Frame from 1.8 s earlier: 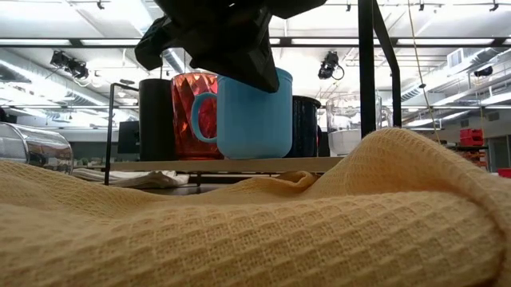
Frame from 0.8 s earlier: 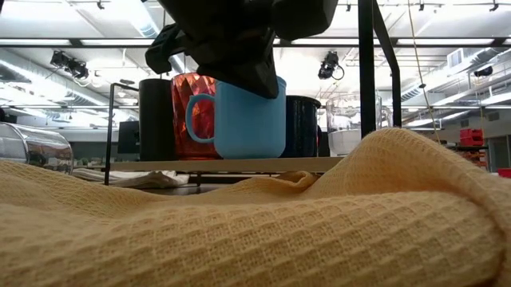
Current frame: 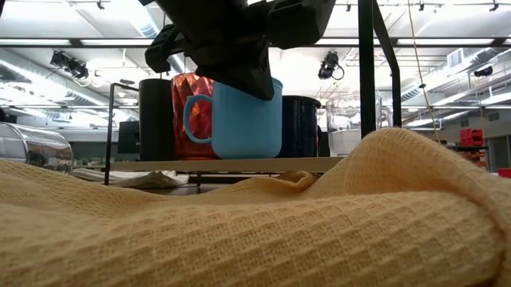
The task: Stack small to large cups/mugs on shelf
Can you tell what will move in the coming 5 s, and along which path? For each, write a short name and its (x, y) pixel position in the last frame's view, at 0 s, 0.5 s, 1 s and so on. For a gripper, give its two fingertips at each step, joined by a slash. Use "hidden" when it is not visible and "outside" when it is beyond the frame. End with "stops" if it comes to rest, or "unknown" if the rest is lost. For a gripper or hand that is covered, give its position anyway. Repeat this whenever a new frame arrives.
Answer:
robot's left gripper: (268, 95)/(270, 94) (264, 90)/(268, 90) outside outside outside outside outside outside outside outside (23, 39)/(24, 34)

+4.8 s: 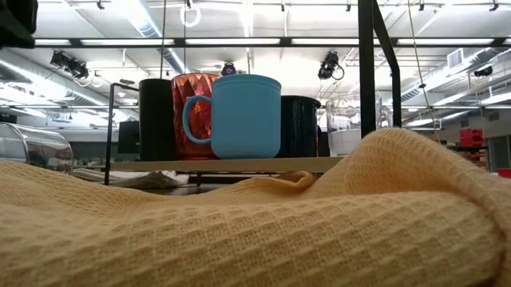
robot's left gripper: (27, 41)/(27, 37) (1, 44)/(9, 36) outside/(14, 31) outside/(41, 50) outside/(40, 53) outside outside/(10, 64) outside/(40, 83) outside/(13, 111) outside/(35, 111) outside/(30, 144)

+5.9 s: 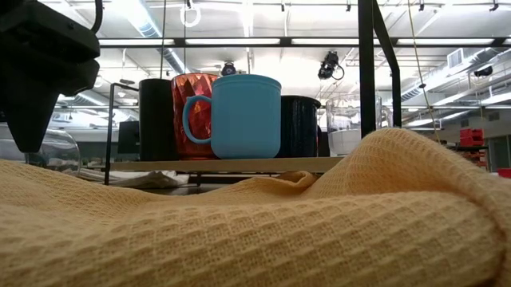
clear footed glass: (30, 152) (31, 144) (67, 97) hidden hidden (209, 1) (245, 5) (282, 10) (305, 26) (310, 48) (316, 52)
robot's left gripper: outside/(28, 152) outside/(24, 153) (40, 124)/(84, 90) (134, 32)/outside outside outside outside (273, 2)/outside (285, 33)/outside (290, 60)/(327, 27) (294, 59)/(330, 27)

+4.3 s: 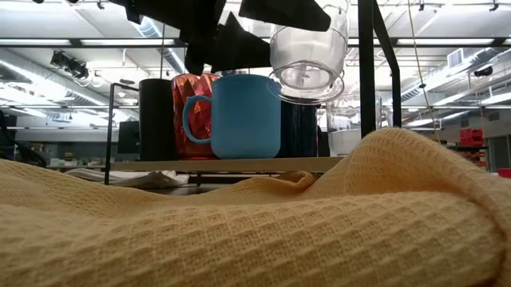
light blue mug: (236, 117) (240, 118) (241, 118) (242, 119) (245, 120) stops
clear footed glass: (308, 47) (313, 50) (320, 56) (323, 72) (322, 100) (319, 108) (323, 110) stops
robot's left gripper: (289, 55)/(325, 19) (293, 62)/(329, 33) (298, 57)/(334, 24) (303, 78)/(341, 53) (300, 105)/(341, 86) (297, 114)/(338, 98) (299, 122)/(345, 99) (298, 120)/(346, 95) (284, 125)/(332, 105) (258, 85)/(303, 17) outside

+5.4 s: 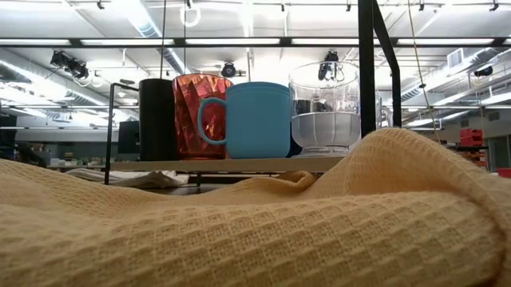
robot's left gripper: outside outside outside outside (125, 23)/(124, 23) (122, 28)/(122, 28) (132, 52)/(132, 52) (102, 1)/(102, 0) (107, 1)/(107, 1) (146, 56)/(146, 56) (145, 60)/(145, 60)

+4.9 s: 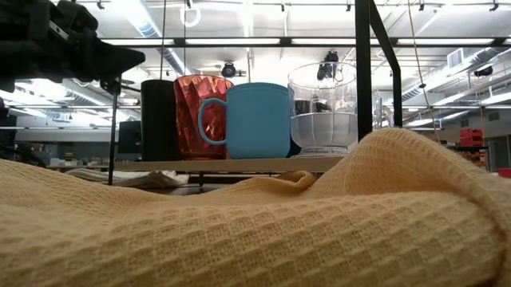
robot's left gripper: (145, 60)/(145, 60) (142, 28)/(142, 28) outside outside (126, 50)/(126, 50) (128, 66)/(127, 66) stops

